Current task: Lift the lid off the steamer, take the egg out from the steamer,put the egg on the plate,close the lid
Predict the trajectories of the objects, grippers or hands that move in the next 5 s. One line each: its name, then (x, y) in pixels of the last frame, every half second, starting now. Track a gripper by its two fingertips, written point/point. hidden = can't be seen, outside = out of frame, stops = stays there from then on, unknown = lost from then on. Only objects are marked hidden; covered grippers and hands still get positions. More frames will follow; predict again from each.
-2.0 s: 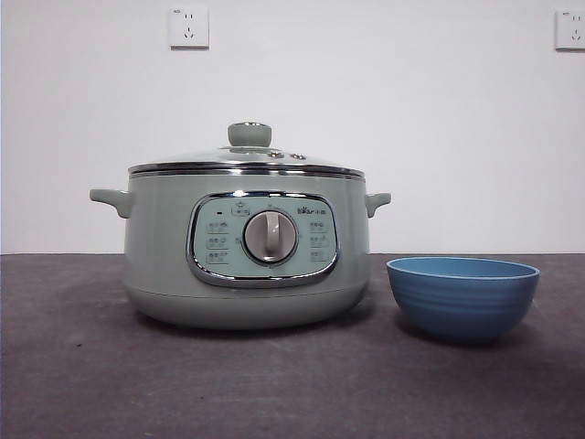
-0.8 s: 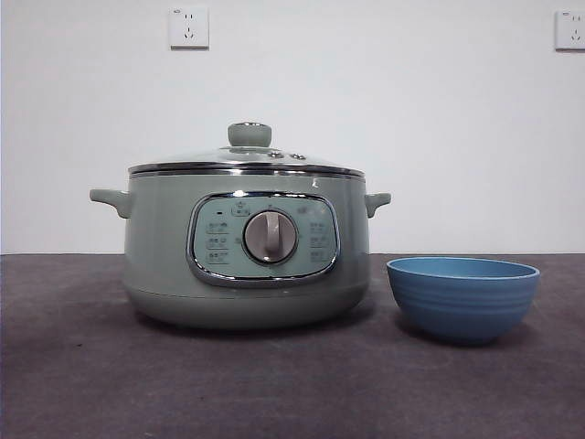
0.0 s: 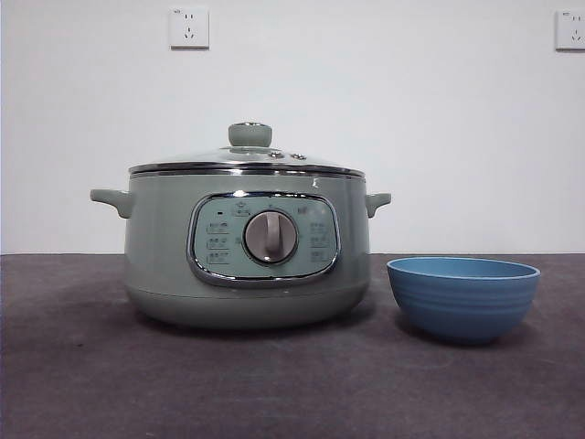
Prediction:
glass lid with green knob: (247, 157) (247, 157) (247, 157) (247, 157) (247, 157) (247, 157) (247, 157) (247, 155) (244, 113) hidden hidden
left gripper: outside outside outside (176, 43)/(229, 5) (204, 78)/(259, 52) (225, 124)/(281, 108) (231, 145)/(281, 136) (233, 142)/(272, 137) (228, 87)/(270, 85) outside outside

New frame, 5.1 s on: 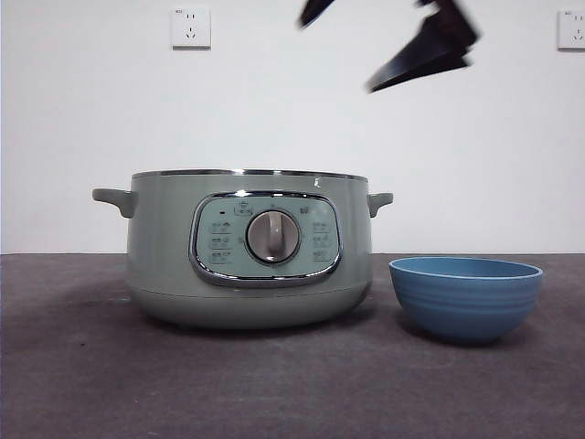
right gripper: (301, 27)/(367, 90) (234, 120)/(298, 154) (227, 214)/(275, 227) (230, 228)/(271, 232) outside (438, 155)/(494, 150) (438, 237)/(492, 232) (433, 295)/(482, 293) (424, 313)/(484, 315) (408, 193)/(471, 200) outside

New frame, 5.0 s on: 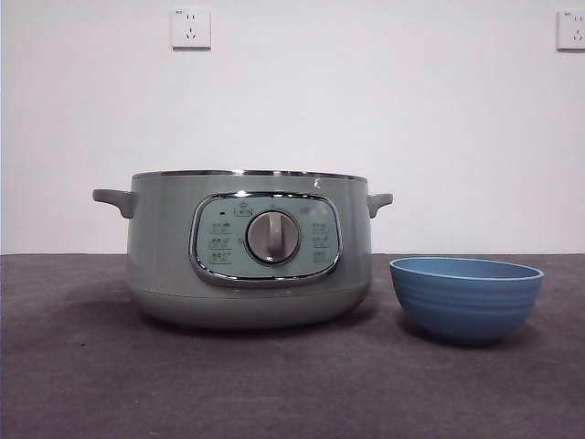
glass lid with green knob: hidden (226, 84) (245, 122) (250, 148) (251, 157) stops
left gripper: outside (211, 44)/(254, 42) (235, 92)/(275, 92) (239, 124)/(280, 124) (237, 145)/(277, 142) (234, 145)/(278, 140) (222, 105)/(274, 86) (195, 29)/(251, 0) outside outside outside

